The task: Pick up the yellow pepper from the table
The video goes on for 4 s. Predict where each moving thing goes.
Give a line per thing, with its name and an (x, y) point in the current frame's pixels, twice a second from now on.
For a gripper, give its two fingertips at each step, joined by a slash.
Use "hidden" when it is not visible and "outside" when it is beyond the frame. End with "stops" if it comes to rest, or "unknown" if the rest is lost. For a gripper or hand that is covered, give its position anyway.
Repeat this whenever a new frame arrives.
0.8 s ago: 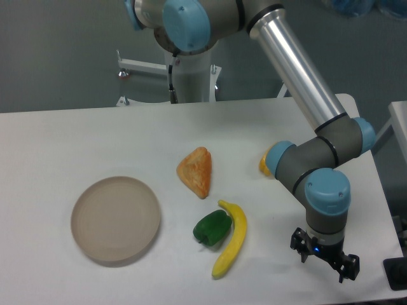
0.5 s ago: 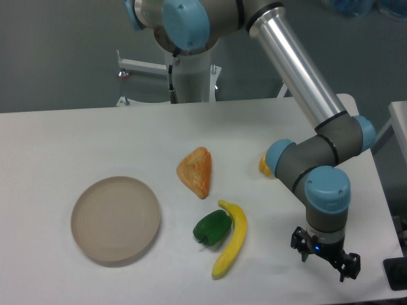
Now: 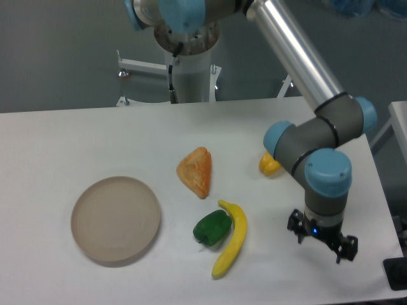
yellow pepper: (275, 159) (275, 159) (275, 159) (275, 159) (275, 159) (273, 159) (271, 160) (282, 170) (299, 193)
gripper: (339, 264)/(303, 245) (329, 197)/(297, 180) (299, 161)/(271, 142) (294, 165)/(269, 145) (290, 163)/(265, 144) (286, 164)/(262, 145) (281, 161)/(267, 149) (294, 165)/(281, 155) (310, 199)/(293, 189)

